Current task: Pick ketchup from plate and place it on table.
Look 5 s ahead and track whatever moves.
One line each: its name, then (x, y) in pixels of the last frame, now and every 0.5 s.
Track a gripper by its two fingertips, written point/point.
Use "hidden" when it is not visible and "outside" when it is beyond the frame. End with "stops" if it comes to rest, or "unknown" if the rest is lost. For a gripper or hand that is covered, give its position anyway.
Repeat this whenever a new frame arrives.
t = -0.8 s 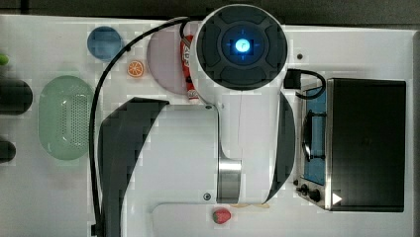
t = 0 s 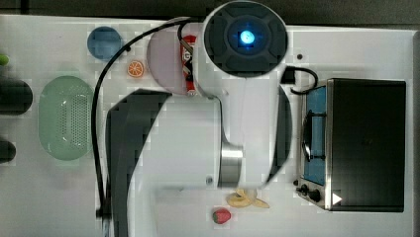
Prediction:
red ketchup bottle: (190, 67) (190, 67) (190, 67) (190, 67) hidden hidden hidden hidden hidden (229, 75) (222, 127)
gripper: (232, 108)/(201, 79) (222, 91)/(192, 74) (217, 84)/(188, 77) (208, 61)/(180, 56) (204, 67)/(178, 65) (201, 71)/(178, 68) (196, 66)/(178, 64) (208, 66)/(189, 63) (213, 44)/(189, 38) (240, 85)/(216, 76) (236, 138)/(217, 131)

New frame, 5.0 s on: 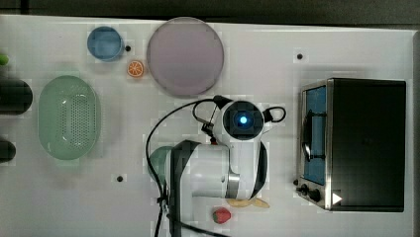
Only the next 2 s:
red ketchup bottle: (221, 132) (211, 136) stops
gripper: (236, 140)/(217, 133) (233, 147)/(210, 138) (237, 145)/(210, 134) (255, 122)/(223, 94) (258, 149)/(225, 111)

